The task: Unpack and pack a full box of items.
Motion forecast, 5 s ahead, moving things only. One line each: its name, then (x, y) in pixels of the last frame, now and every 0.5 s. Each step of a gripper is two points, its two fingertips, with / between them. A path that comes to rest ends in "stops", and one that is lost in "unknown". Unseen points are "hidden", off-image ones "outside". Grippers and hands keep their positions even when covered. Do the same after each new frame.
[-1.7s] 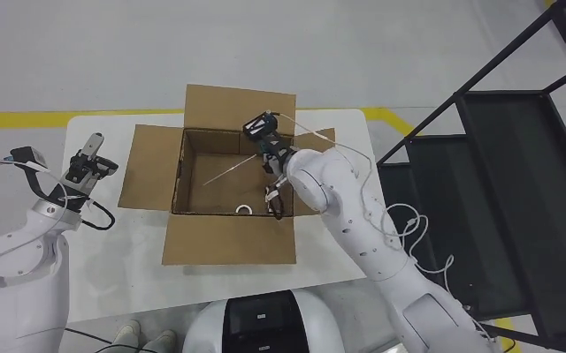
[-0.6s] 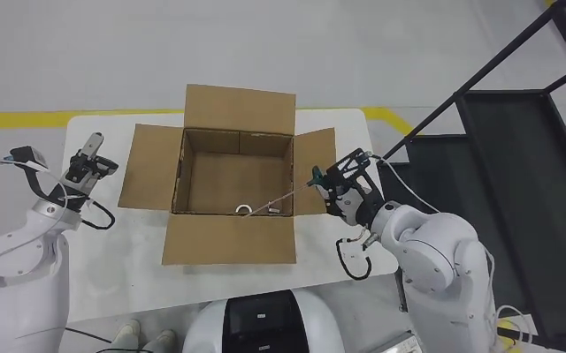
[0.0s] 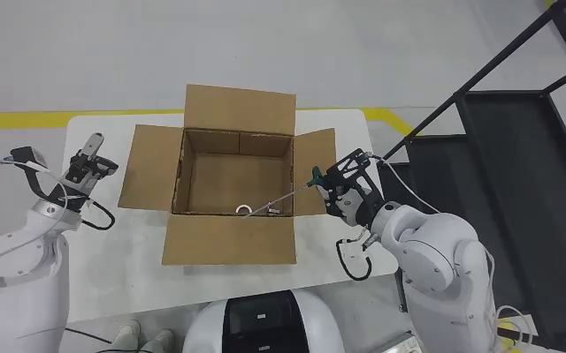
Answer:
green T-handle hex key: (285, 196) (285, 196) (285, 196) (297, 196) (346, 200) (353, 232) (351, 233) (344, 220) (340, 210) (335, 201) (334, 199)
robot's right gripper: (318, 186)/(319, 185) (318, 186)/(319, 185) (318, 186)/(319, 185) (322, 185)/(323, 184) (383, 197)/(384, 197) (392, 243)/(393, 242) (375, 225)/(376, 224) (367, 212)/(368, 211) (364, 204)/(365, 203) (355, 198)/(377, 191) (371, 171)/(425, 158)

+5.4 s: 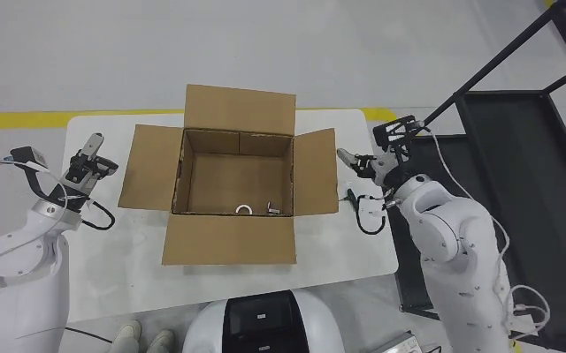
robot's right gripper: (333, 154)/(387, 134) (238, 197)/(283, 163) (229, 198)/(274, 166) (229, 198)/(274, 166) (229, 198)/(274, 166) (229, 198)/(274, 166) (229, 198)/(274, 166) (229, 198)/(274, 166) (229, 198)/(273, 166) (231, 202)/(279, 186) (228, 200)/(277, 199)

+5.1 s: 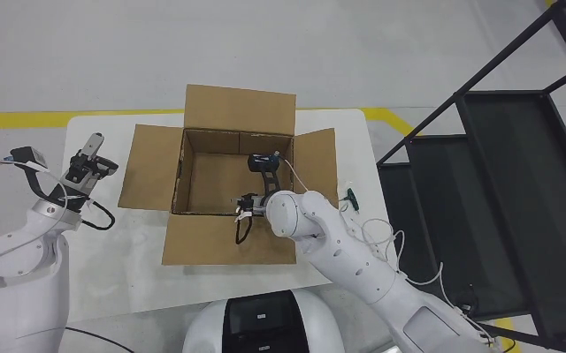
robot's right gripper: (228, 200)/(277, 199) (226, 197)/(273, 199) (234, 198)/(270, 198) (237, 199)/(284, 198) (237, 199)/(284, 198) (244, 200)/(285, 199) (261, 199)/(267, 199) (255, 199)/(275, 198) (257, 202)/(275, 201) (263, 187)/(263, 187) (253, 170)/(253, 170)

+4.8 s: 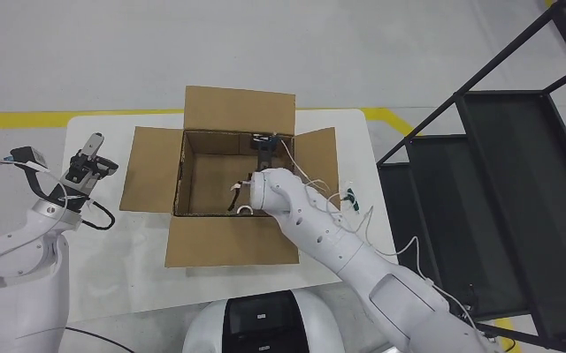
small metal hinge: hidden (242, 182) (240, 178) (240, 178) (276, 194) (338, 221) (338, 222) (339, 223) (335, 223) stops
robot's right gripper: (260, 174)/(261, 174) (244, 169)/(244, 169) (244, 163)/(244, 163) (244, 163)/(244, 163) (280, 177)/(280, 177) (342, 203)/(342, 203) (355, 219)/(355, 220) (341, 212)/(341, 212) (339, 207)/(346, 212) (354, 167)/(380, 196) (330, 136)/(347, 159)

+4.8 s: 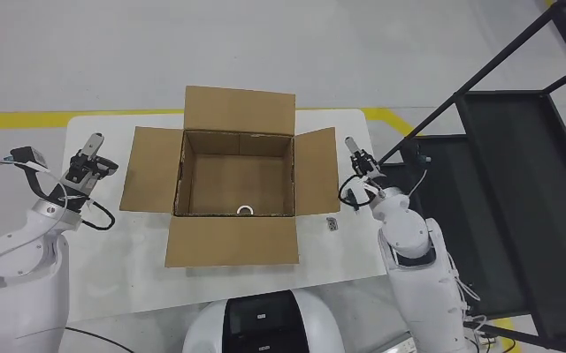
robot's right gripper: (346, 137)/(364, 165) (286, 156)/(307, 169) (223, 186)/(262, 190) (221, 191)/(262, 194) (221, 191)/(262, 194) (221, 191)/(262, 194) (223, 190)/(257, 193) (217, 191)/(264, 191) stops

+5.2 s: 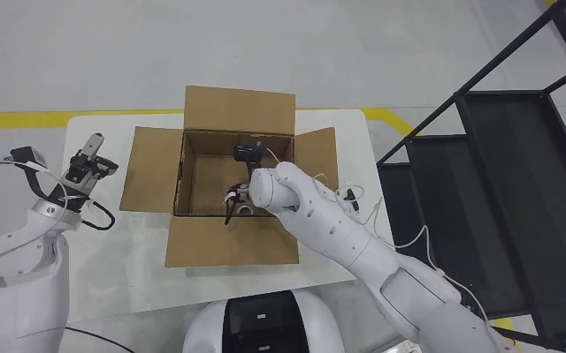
white tape roll: (245, 213) (245, 213) (245, 213) (244, 212) (243, 209) (242, 206) (238, 197) (229, 179) (235, 168) stops
robot's right gripper: (219, 194)/(266, 193) (236, 200)/(259, 195) (237, 208)/(259, 201) (237, 211)/(261, 201) (242, 207)/(260, 199) (242, 201)/(255, 195) (243, 199)/(244, 199) (234, 178)/(235, 178) (239, 165)/(240, 165) stops

